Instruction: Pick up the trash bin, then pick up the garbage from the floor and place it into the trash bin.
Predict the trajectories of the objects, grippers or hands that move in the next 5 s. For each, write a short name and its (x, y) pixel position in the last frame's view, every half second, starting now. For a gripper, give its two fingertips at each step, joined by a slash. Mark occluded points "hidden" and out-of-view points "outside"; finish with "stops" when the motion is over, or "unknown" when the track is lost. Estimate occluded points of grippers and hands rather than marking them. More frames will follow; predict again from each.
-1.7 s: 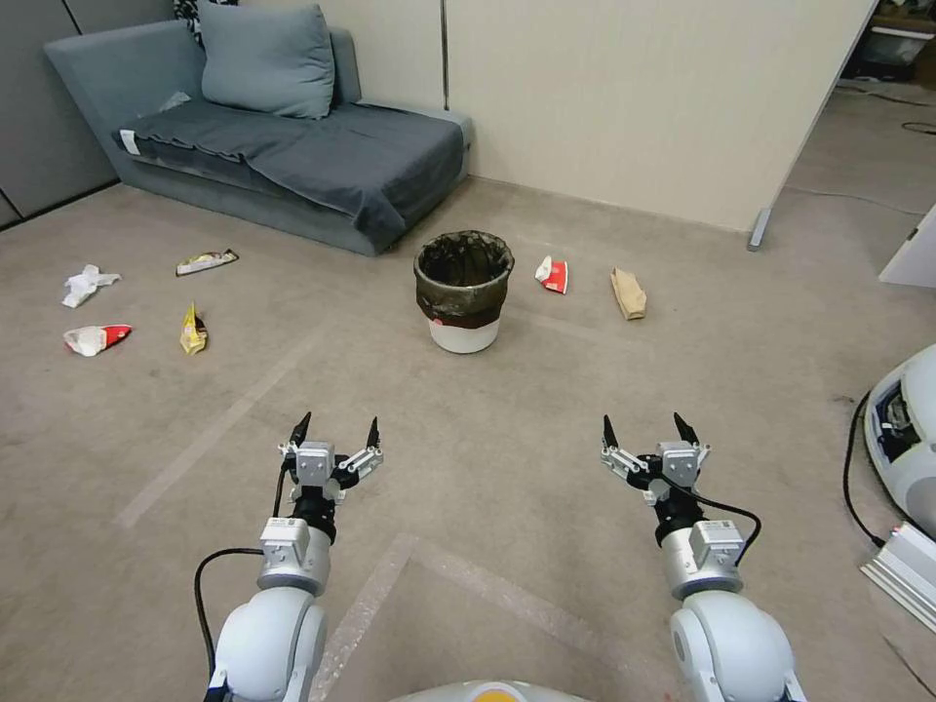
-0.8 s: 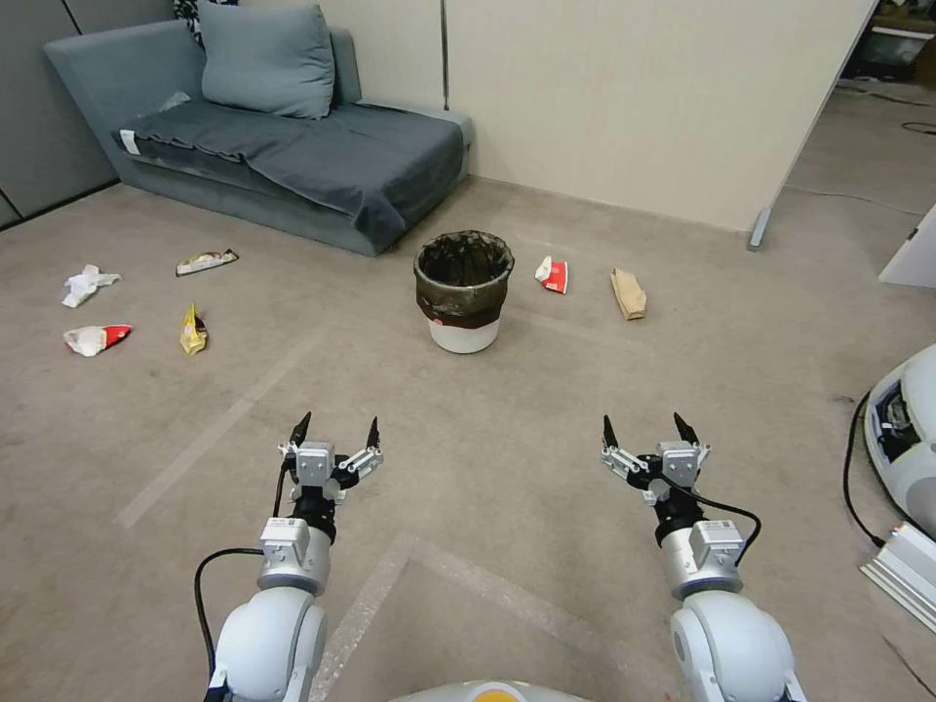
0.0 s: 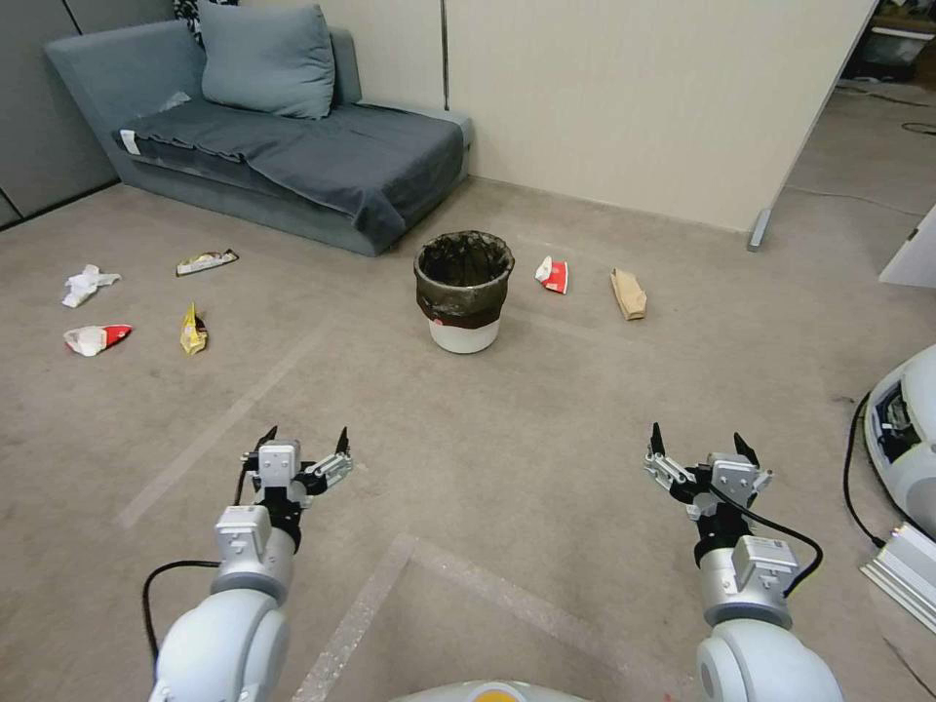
white trash bin with black liner: (464, 290) (464, 290) (464, 290) (464, 300) (464, 318) (463, 363) (461, 429) (460, 475) stops
brown paper bag: (629, 294) (629, 294) (629, 294) (633, 303) (640, 319) (657, 357) (681, 413) (697, 451) stops
crushed red and white paper cup: (553, 275) (553, 275) (553, 275) (555, 283) (559, 297) (567, 330) (578, 379) (586, 412) stops
robot's left gripper: (273, 431)/(343, 429) (257, 436)/(331, 436) (254, 431)/(329, 431) (249, 433)/(325, 434) (249, 432)/(324, 434) (247, 433)/(323, 435) (247, 434)/(322, 436) (247, 435)/(322, 436) (247, 438)/(322, 439) (283, 414)/(351, 422) (341, 393)/(399, 406)
robot's right gripper: (735, 436)/(657, 426) (728, 437)/(652, 427) (729, 433)/(652, 424) (728, 431)/(651, 421) (728, 432)/(652, 422) (729, 432)/(653, 422) (729, 433)/(653, 422) (732, 433)/(656, 420) (731, 438)/(655, 426) (729, 440)/(654, 428) (708, 443)/(636, 435)

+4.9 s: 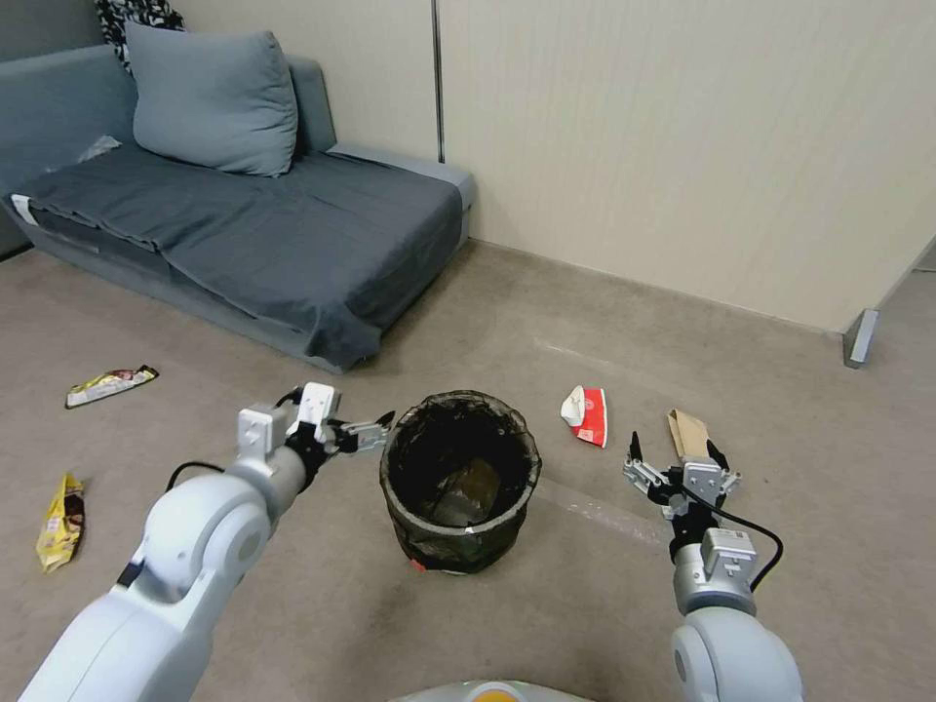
white trash bin with black liner: (461, 480) (461, 480) (461, 480) (458, 480) (454, 481) (462, 482) (462, 482) (461, 481) (467, 484) (466, 485) (461, 441)
robot's left gripper: (335, 397)/(394, 410) (378, 375)/(431, 386) (382, 384)/(433, 393) (355, 419)/(405, 424) (353, 440)/(403, 443) (384, 446)/(434, 453) (397, 449)/(447, 460) (401, 454)/(438, 461) (415, 452)/(423, 453) (416, 443)/(417, 443) (409, 403)/(410, 403)
robot's right gripper: (708, 443)/(635, 434) (713, 455)/(640, 446) (717, 459)/(644, 448) (715, 461)/(642, 450) stops

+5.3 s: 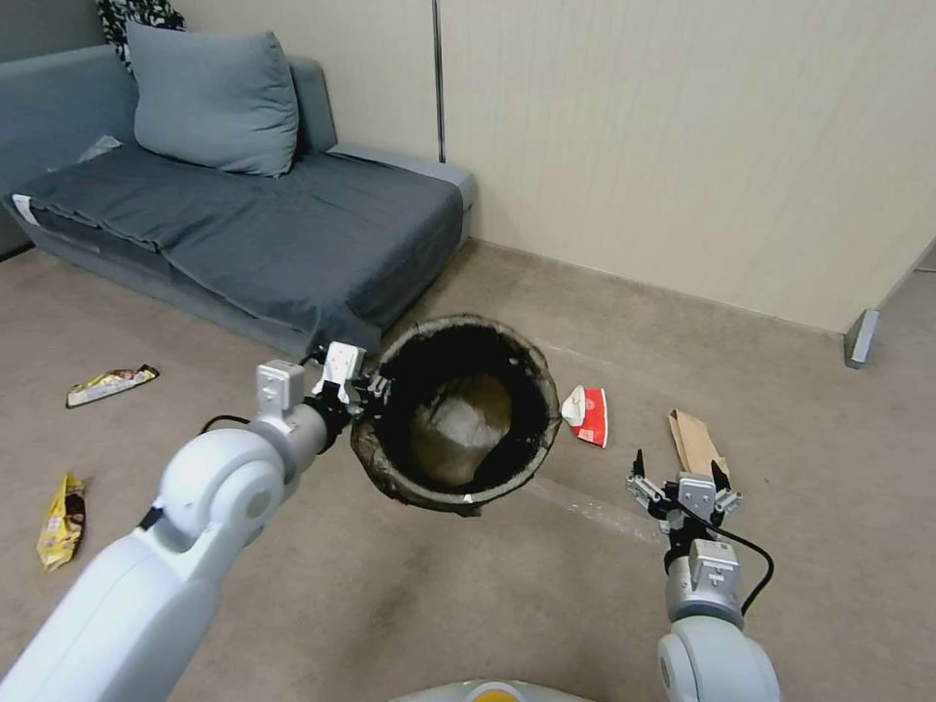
white trash bin with black liner: (458, 414) (456, 430) (445, 412) (444, 410) (441, 417) stops
brown paper bag: (699, 455) (699, 455) (702, 459) (729, 524) (745, 562) (748, 570) (743, 565) (738, 561) (683, 528) (635, 503) (616, 494)
crushed red and white paper cup: (586, 415) (586, 415) (586, 420) (599, 471) (606, 501) (606, 507) (601, 505) (596, 502) (552, 490) (515, 482) (499, 480)
robot's left gripper: (396, 365)/(397, 365) (386, 369)/(387, 369) (375, 354)/(376, 354) (372, 352)/(373, 352) (376, 358)/(377, 358) (378, 363)/(379, 363) stops

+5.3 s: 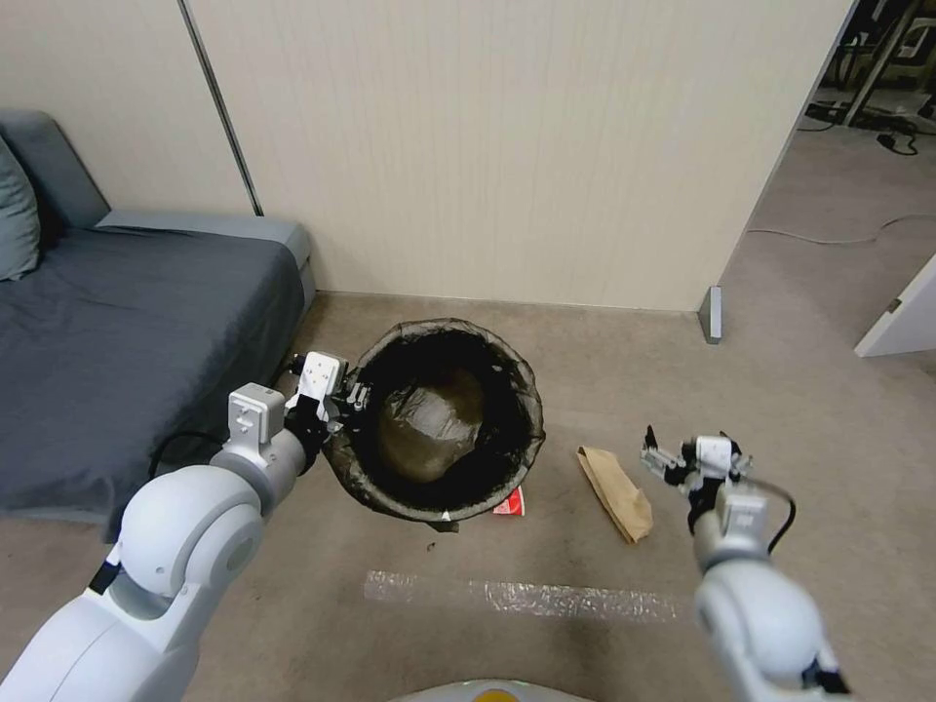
brown paper bag: (616, 494) (616, 494) (616, 494) (616, 494) (616, 494) (619, 493) (627, 491) (633, 489) (637, 482) (680, 424) (678, 346)
robot's right gripper: (721, 435)/(650, 429) (714, 402)/(653, 399) (636, 442)/(586, 440) (622, 466)/(573, 467) (636, 475)/(588, 478) (635, 485)/(587, 488) (656, 492)/(607, 494) (644, 481)/(615, 483) (638, 481)/(637, 481) (685, 436)/(685, 436) (714, 325)/(713, 325)

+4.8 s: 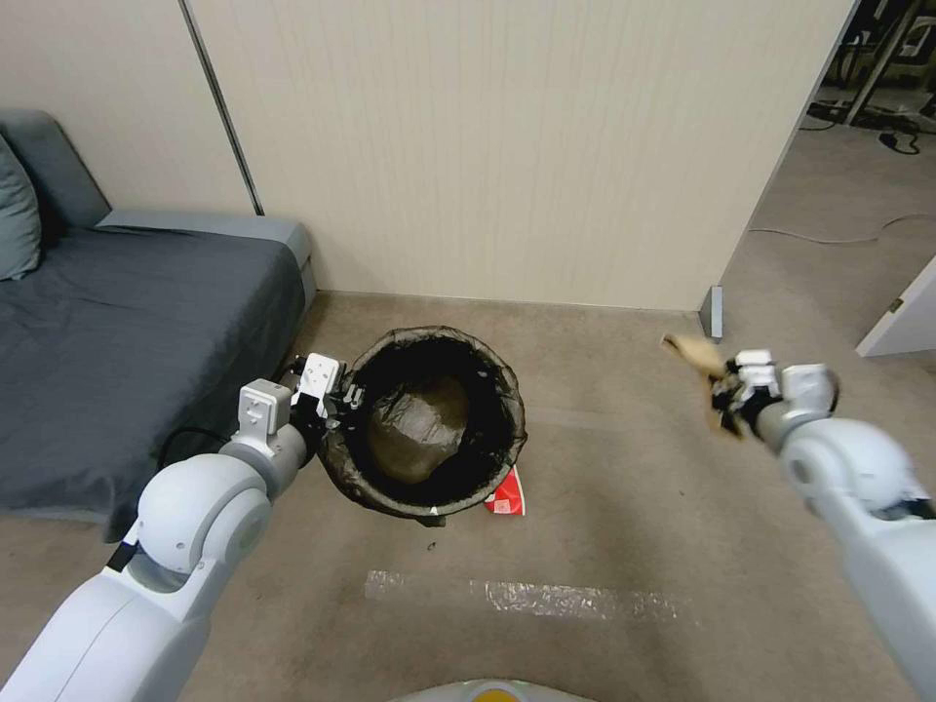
white trash bin with black liner: (423, 423) (421, 429) (415, 424) (414, 423) (411, 423) (410, 423) (408, 423) (407, 420) (404, 422) (405, 425) (407, 430)
brown paper bag: (712, 382) (626, 293) (477, 310) (429, 388) (422, 385) (420, 442) (417, 456) (417, 454) (414, 455) (415, 459) (415, 464)
robot's left gripper: (365, 369)/(366, 369) (363, 376)/(364, 376) (357, 375)/(358, 376) (355, 374)/(356, 375) (353, 375)/(354, 375) (352, 376)/(353, 376) (352, 376)/(353, 376) (349, 373)/(350, 373) (346, 375)/(347, 375) stops
robot's right gripper: (719, 362)/(719, 362) (629, 282)/(629, 282) (478, 298)/(478, 298) (427, 376)/(427, 376) (421, 377)/(421, 377) (437, 357)/(409, 366) (451, 354)/(393, 372) (616, 239)/(550, 246) (743, 281)/(666, 281) (719, 341)/(646, 342) (647, 371)/(589, 378)

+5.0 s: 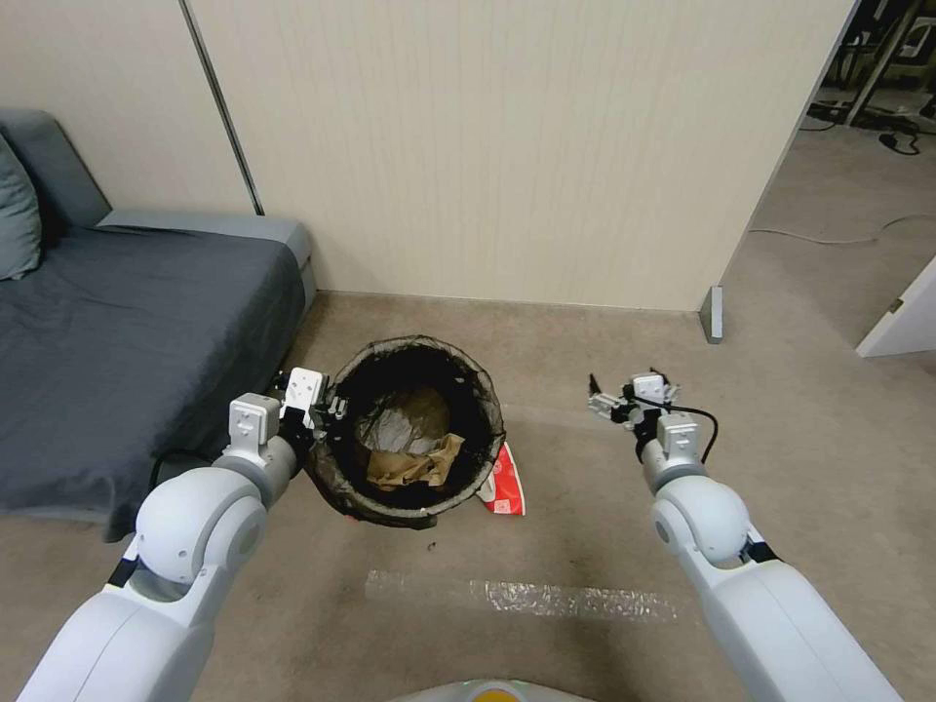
crushed red and white paper cup: (499, 480) (499, 480) (499, 480) (499, 480) (499, 480) (499, 480) (499, 480) (500, 478) (505, 447) (559, 376) (645, 279)
robot's right gripper: (647, 371)/(589, 378) (579, 424)/(530, 433) (552, 452)/(505, 463) (523, 446)/(477, 458) (525, 441)/(481, 452) (516, 466)/(473, 479) (511, 473)/(479, 484) (500, 477)/(493, 479) (500, 464)/(500, 464) (571, 385)/(570, 385) (636, 267)/(636, 267)

